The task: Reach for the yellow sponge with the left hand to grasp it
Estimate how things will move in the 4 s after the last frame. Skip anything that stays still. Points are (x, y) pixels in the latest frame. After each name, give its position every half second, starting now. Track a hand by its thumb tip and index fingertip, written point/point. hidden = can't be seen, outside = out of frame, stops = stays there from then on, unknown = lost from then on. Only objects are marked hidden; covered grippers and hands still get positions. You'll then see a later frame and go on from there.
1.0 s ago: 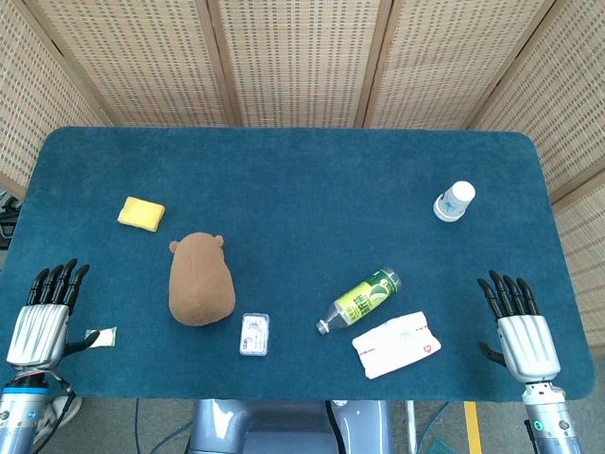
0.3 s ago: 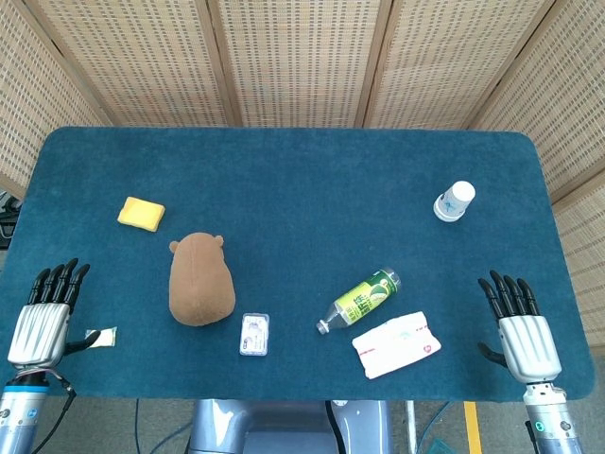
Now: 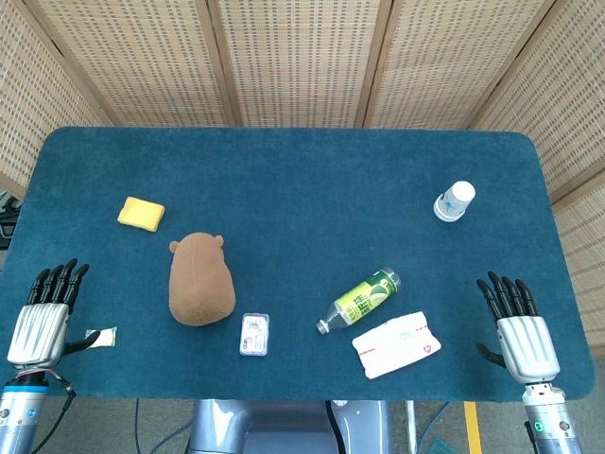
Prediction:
left hand: (99, 332)/(88, 266) (106, 326)/(90, 259) (116, 283)/(113, 249) (128, 253)/(130, 238) (148, 255)/(148, 246) (159, 252)/(158, 242) (167, 250)/(167, 240) (172, 250)/(172, 241) (176, 249)/(177, 241)
right hand: (477, 344)/(477, 280) (478, 343)/(478, 279) (478, 342)/(478, 278) (477, 341)/(477, 277) (483, 340)/(487, 274) stops

